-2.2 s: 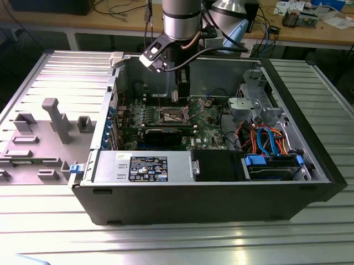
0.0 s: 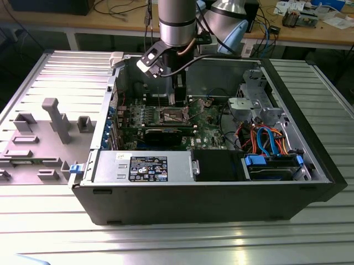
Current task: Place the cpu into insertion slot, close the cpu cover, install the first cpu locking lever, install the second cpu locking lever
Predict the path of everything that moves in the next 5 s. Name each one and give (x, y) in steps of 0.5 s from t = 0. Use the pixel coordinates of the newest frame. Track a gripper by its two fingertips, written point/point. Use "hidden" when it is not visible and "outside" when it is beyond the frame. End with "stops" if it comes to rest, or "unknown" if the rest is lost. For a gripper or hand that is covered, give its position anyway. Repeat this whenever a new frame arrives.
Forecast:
square silver CPU chip: (176, 100) (176, 100) (176, 101) (176, 101) (175, 102) (175, 103) (175, 105) (175, 106) (174, 108) (174, 109) (173, 111)
gripper: (179, 106)/(178, 95) (179, 106)/(178, 95) (179, 106)/(178, 96) (178, 107)/(177, 97) (178, 109)/(177, 98) (178, 109)/(176, 99) (177, 111)/(176, 101) (176, 113)/(175, 103) (176, 113)/(175, 103) (175, 115)/(174, 105) (174, 117)/(173, 107)

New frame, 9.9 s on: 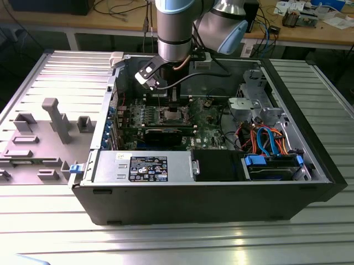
gripper: (173, 111)/(173, 111) (173, 111)/(173, 111) (173, 111)/(173, 111) (173, 109)/(173, 109) (173, 107)/(173, 107) (174, 105)/(174, 104) (174, 105)/(174, 104) (174, 104)/(174, 104) (174, 103)/(174, 103) stops

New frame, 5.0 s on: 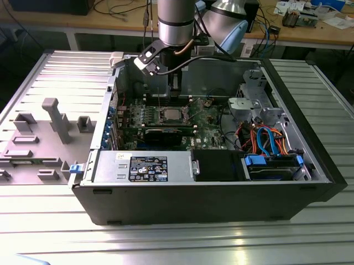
gripper: (174, 101)/(174, 101) (174, 101)/(174, 101) (176, 101)/(176, 101) (178, 99)/(178, 99) (179, 99)/(179, 99) stops

